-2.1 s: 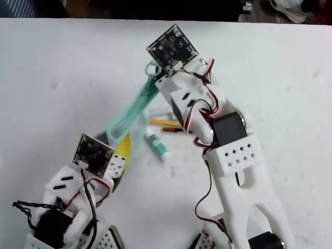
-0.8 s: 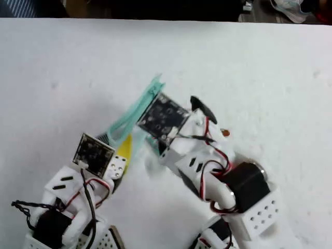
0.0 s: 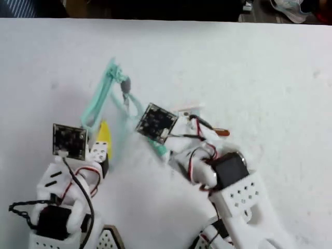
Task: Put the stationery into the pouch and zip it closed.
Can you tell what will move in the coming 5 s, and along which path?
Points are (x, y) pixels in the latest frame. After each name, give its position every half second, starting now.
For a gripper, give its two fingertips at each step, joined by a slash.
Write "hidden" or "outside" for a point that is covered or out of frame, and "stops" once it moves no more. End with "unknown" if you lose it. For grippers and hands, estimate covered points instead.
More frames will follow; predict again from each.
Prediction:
red and black pen: (196, 131) (196, 131) (196, 131) (196, 131) (196, 131) (196, 131) (196, 131) (196, 130) (196, 130) (191, 132) (184, 134)
left gripper: (95, 118)/(104, 120) (97, 115)/(106, 117) (97, 115)/(106, 116) (97, 115)/(106, 116) (97, 115)/(106, 116) (97, 115)/(106, 116) (100, 115)/(109, 116) (104, 114)/(113, 117) stops
right gripper: (165, 146)/(189, 115) (185, 140)/(203, 119) (189, 136)/(204, 120) (191, 135)/(208, 121) (191, 135)/(208, 121) (191, 135)/(208, 121) (192, 136)/(207, 122) (193, 136)/(208, 122) (193, 137)/(206, 123) (191, 141)/(202, 125) (188, 144)/(198, 128)

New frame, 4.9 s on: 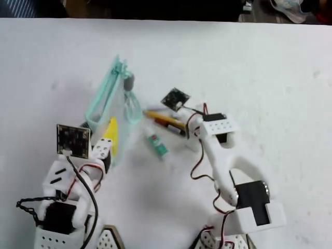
mint mesh zipper pouch: (112, 113) (112, 113) (112, 113) (112, 113) (112, 113) (112, 113) (123, 110) (127, 110) stops
red and black pen: (185, 134) (181, 133) (188, 142) (197, 146) (196, 146) (196, 146) (197, 112) (176, 76) (120, 44) (112, 59) (119, 78)
left gripper: (105, 114)/(114, 117) (105, 114)/(114, 117) (105, 114)/(114, 117) (105, 114)/(114, 117) (105, 114)/(114, 117) (105, 114)/(114, 117) (119, 119)/(128, 125) stops
right gripper: (189, 144)/(199, 128) (184, 145)/(195, 130) (193, 150)/(200, 140) (197, 152)/(201, 143) (192, 150)/(197, 142) (192, 149)/(197, 143) (197, 116)/(202, 112) (169, 79)/(178, 74) (114, 49)/(126, 44) (106, 65)/(117, 61) (114, 88)/(129, 79)

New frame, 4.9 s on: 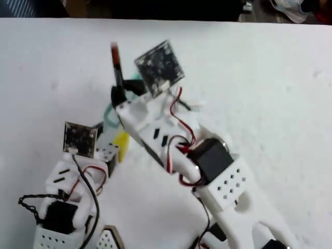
mint mesh zipper pouch: (127, 112) (127, 112) (127, 110) (127, 110) (120, 107) (116, 105) stops
lavender and white pen: (175, 106) (175, 106) (175, 106) (175, 106) (175, 106) (175, 106) (172, 105) (169, 102) (181, 103) (191, 104) (192, 102)
yellow pen: hidden hidden (176, 122) (176, 122) (176, 122) (176, 122) (176, 124) (175, 129) (176, 131) stops
white rectangular eraser: (186, 113) (186, 113) (186, 113) (186, 113) (186, 113) hidden hidden (184, 120) (186, 121) stops
left gripper: (121, 119)/(129, 125) (121, 119)/(129, 125) (121, 119)/(130, 125) (121, 119)/(130, 125) (114, 117)/(123, 122) (112, 114)/(121, 119) stops
right gripper: (113, 86)/(124, 80) (117, 98)/(148, 72) (196, 55)/(230, 49) (195, 81)/(223, 75) (185, 98)/(211, 89) (170, 110)/(190, 95) (168, 113)/(183, 100) (171, 110)/(181, 102) (180, 107)/(188, 102) (187, 105)/(195, 101) (188, 103)/(195, 100)

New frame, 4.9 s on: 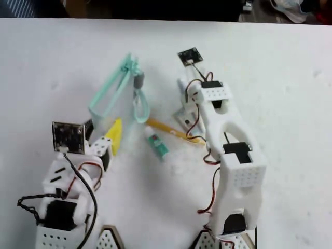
mint mesh zipper pouch: (116, 105) (116, 105) (116, 105) (116, 105) (121, 106) (126, 108) (126, 109) (126, 109) (127, 108) (129, 110) (130, 111)
lavender and white pen: (191, 104) (195, 96) (190, 91) (186, 85) (192, 69) (178, 58) (131, 60) (103, 58) (108, 55) (119, 63) (128, 80)
left gripper: (112, 114)/(120, 118) (112, 114)/(120, 118) (112, 114)/(120, 118) (112, 114)/(120, 118) (117, 114)/(126, 120) (121, 115)/(130, 121) stops
right gripper: (187, 105)/(195, 101) (190, 98)/(198, 94) (186, 95)/(196, 91) (182, 92)/(194, 87) (186, 74)/(199, 70) (171, 62)/(184, 58) (124, 64)/(136, 60) (97, 61)/(107, 56) (101, 56)/(112, 52) (113, 65)/(124, 61) (122, 82)/(133, 77)

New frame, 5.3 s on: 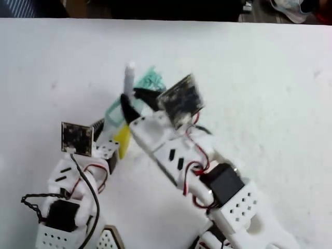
mint mesh zipper pouch: (129, 110) (128, 109) (114, 106) (105, 106) (103, 106) (103, 106) (103, 106) (108, 105) (113, 105) (116, 105) (117, 105)
yellow pen: hidden hidden (174, 131) (174, 131) (175, 132) (177, 133) (178, 134) (184, 125) (190, 115) (178, 89) (131, 57)
left gripper: (121, 116)/(130, 122) (120, 115)/(129, 121) (106, 113)/(115, 116) (98, 112)/(107, 114) (95, 112)/(104, 113) (95, 112)/(104, 113) (95, 112)/(104, 113) (101, 112)/(110, 115) (107, 113)/(116, 116) (112, 114)/(120, 118) (113, 114)/(121, 118)
right gripper: (122, 94)/(133, 89) (109, 108)/(132, 84) (160, 105)/(183, 90) (172, 123)/(192, 109) (169, 136)/(183, 122) (171, 136)/(181, 126) (174, 136)/(179, 129) (180, 127)/(186, 121) (186, 117)/(193, 113) (173, 92)/(181, 87) (126, 60)/(135, 53)

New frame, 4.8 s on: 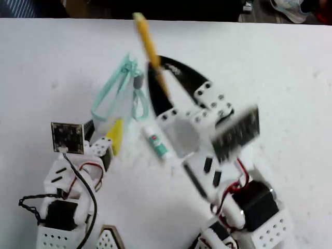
mint mesh zipper pouch: (117, 105) (117, 105) (117, 106) (117, 106) (112, 106) (102, 105) (100, 105) (100, 105) (103, 104) (106, 104) (109, 104)
yellow pen: (154, 59) (95, 53) (98, 64) (100, 71) hidden (103, 125) (101, 125) (101, 125) (102, 124) (104, 124) (105, 123)
green and white glue stick: (158, 144) hidden hidden hidden hidden (158, 144) hidden (160, 147) (157, 124) (154, 101) (151, 83)
left gripper: (113, 114)/(121, 118) (113, 114)/(121, 118) (113, 114)/(122, 119) (113, 115)/(122, 119) (108, 113)/(117, 117) (96, 110)/(105, 112) (94, 110)/(103, 112) (94, 110)/(103, 112) (98, 110)/(107, 112) (102, 111)/(111, 113) (106, 111)/(115, 114)
right gripper: (149, 62)/(159, 56) (91, 57)/(101, 50) (94, 67)/(102, 61) (99, 77)/(113, 65) (121, 92)/(143, 73) (159, 116)/(182, 103) (149, 146)/(167, 131) (152, 145)/(165, 136) (147, 119)/(162, 109) (142, 94)/(159, 83) (137, 73)/(156, 61)

